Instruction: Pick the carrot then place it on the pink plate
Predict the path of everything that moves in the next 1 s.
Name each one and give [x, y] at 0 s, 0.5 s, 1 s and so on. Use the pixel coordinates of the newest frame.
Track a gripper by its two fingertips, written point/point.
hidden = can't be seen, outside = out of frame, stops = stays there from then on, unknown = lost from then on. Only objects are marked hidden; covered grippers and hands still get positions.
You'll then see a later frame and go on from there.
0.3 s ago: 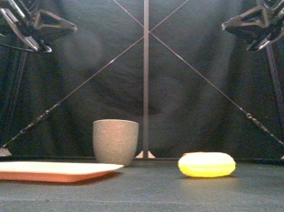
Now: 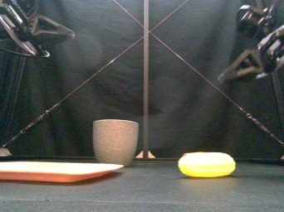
right gripper: [220, 79]/[219, 81] [202, 131]/[201, 131] [200, 143]/[200, 146]

